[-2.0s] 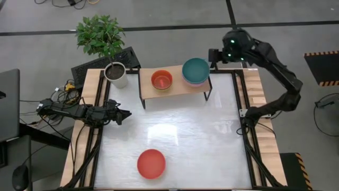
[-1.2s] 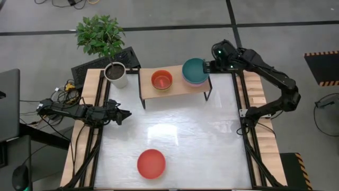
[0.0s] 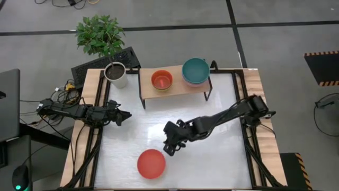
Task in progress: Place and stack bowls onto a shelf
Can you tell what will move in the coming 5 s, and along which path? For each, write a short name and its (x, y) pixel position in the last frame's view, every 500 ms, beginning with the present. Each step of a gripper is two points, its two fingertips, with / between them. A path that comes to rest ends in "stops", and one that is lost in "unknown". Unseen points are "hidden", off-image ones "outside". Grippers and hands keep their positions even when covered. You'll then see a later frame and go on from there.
coral red bowl: (151, 164) (153, 166) (154, 168) (157, 162) (161, 154) (165, 146) (169, 138) (171, 135) (173, 139) (184, 102) (194, 73)
robot's right gripper: (164, 142)/(167, 136) (162, 152)/(165, 145) (160, 156)/(163, 149) (162, 153)/(162, 153) (164, 147)/(164, 147) (167, 133)/(167, 133) (178, 120)/(180, 118) (179, 131)/(185, 124) (183, 130)/(183, 130) (190, 104)/(190, 103) (208, 67)/(208, 67)

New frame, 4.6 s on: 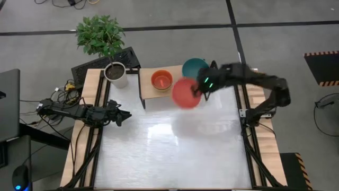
coral red bowl: (187, 93) (195, 68) (198, 70) stops
robot's left gripper: (129, 113)/(131, 114) (129, 112)/(131, 114) (129, 111)/(131, 112) (131, 110)/(131, 110) (131, 106)/(131, 107) (130, 107)/(129, 110) (129, 113)/(127, 116) (131, 114)/(131, 118) stops
robot's right gripper: (198, 91)/(198, 91) (208, 67)/(208, 67) (210, 66)/(212, 66) (211, 48)/(216, 48) (249, 71)/(253, 69) (234, 94)/(231, 88) (220, 115)/(217, 108) (217, 122)/(214, 114) (212, 125)/(210, 118) stops

